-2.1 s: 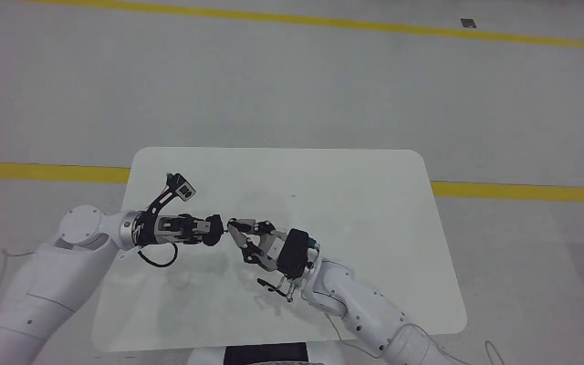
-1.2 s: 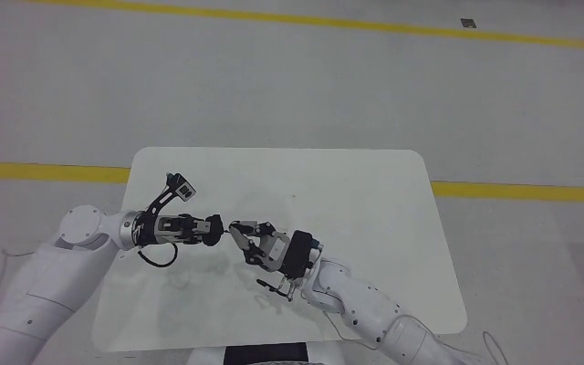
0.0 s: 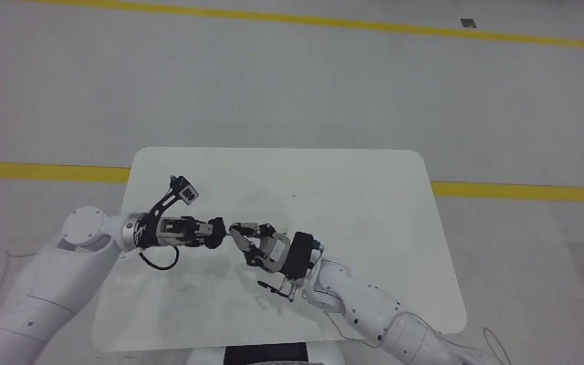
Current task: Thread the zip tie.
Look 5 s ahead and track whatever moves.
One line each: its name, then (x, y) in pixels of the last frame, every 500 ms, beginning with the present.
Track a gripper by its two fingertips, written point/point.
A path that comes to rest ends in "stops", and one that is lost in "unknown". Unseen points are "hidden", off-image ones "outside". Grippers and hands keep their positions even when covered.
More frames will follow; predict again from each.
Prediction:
black zip tie: (232, 228) (235, 232) (235, 235) (234, 237) (231, 238) (230, 235) (228, 237) (225, 223) (223, 202) (229, 192) (230, 182)
black zip tie: (215, 234) (217, 238) (216, 241) (215, 244) (214, 244) (211, 240) (211, 240) (206, 230) (205, 214) (214, 206) (217, 200)
left gripper: (225, 232)/(223, 235) (226, 237)/(224, 241) (224, 240)/(223, 244) (224, 243)/(222, 246) (223, 243)/(221, 246) (220, 239)/(218, 243) (220, 239)/(218, 243) (215, 229)/(214, 233) (214, 211)/(213, 214) (223, 203)/(221, 206) (225, 196)/(224, 200)
right gripper: (229, 230)/(231, 226) (232, 233)/(234, 230) (232, 236)/(234, 233) (231, 239)/(233, 235) (229, 240)/(230, 236) (229, 237)/(231, 235) (227, 239)/(229, 236) (230, 257)/(252, 215) (235, 241)/(270, 197) (231, 235)/(271, 188) (231, 225)/(274, 182)

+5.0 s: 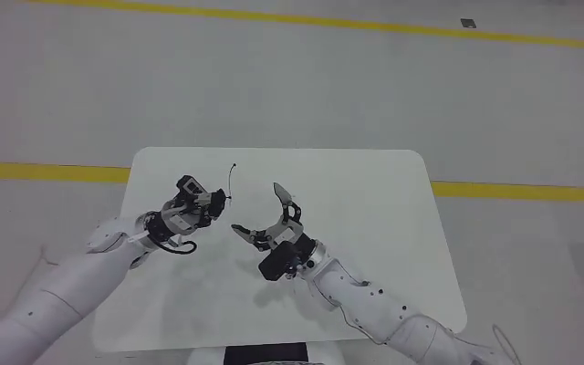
right gripper: (231, 225)/(274, 182) (231, 221)/(276, 179) (227, 213)/(257, 185) (223, 205)/(237, 191) (226, 196)/(235, 187) (224, 194)/(234, 185) (221, 196)/(231, 186) (227, 192)/(232, 187) (233, 190)/(235, 187) (243, 189)/(243, 186) (250, 188)/(251, 185)

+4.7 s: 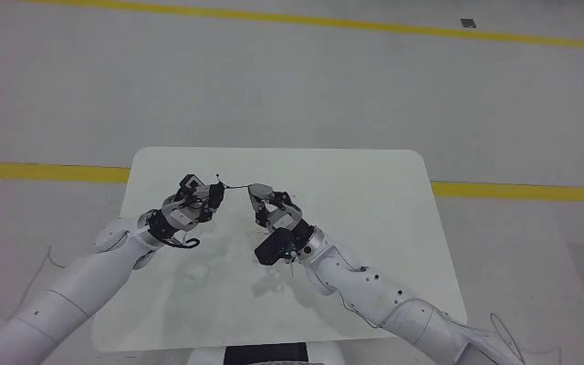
black zip tie: (233, 187) (237, 187) (240, 187) (243, 188) (246, 188) (246, 192) (244, 199) (245, 198) (243, 210) (239, 217) (237, 217)
black zip tie: (216, 190) (216, 190) (216, 190) (216, 190) (216, 190) (216, 190) (216, 190) (216, 190) (217, 202) (214, 212) (211, 213)
left gripper: (224, 187)/(223, 191) (224, 187)/(223, 191) (224, 187)/(223, 191) (224, 187)/(223, 191) (224, 187)/(223, 191) (224, 187)/(223, 191) (224, 187)/(222, 191) (224, 187)/(222, 191) (224, 199)/(222, 202) (221, 208)/(219, 212) (219, 211)/(217, 215)
right gripper: (247, 188)/(248, 185) (252, 188)/(253, 185) (255, 188)/(256, 185) (258, 189)/(259, 186) (261, 189)/(262, 187) (266, 190)/(267, 187) (270, 193)/(279, 184) (266, 203)/(293, 180) (277, 207)/(315, 174) (297, 197)/(328, 171) (304, 190)/(332, 170)

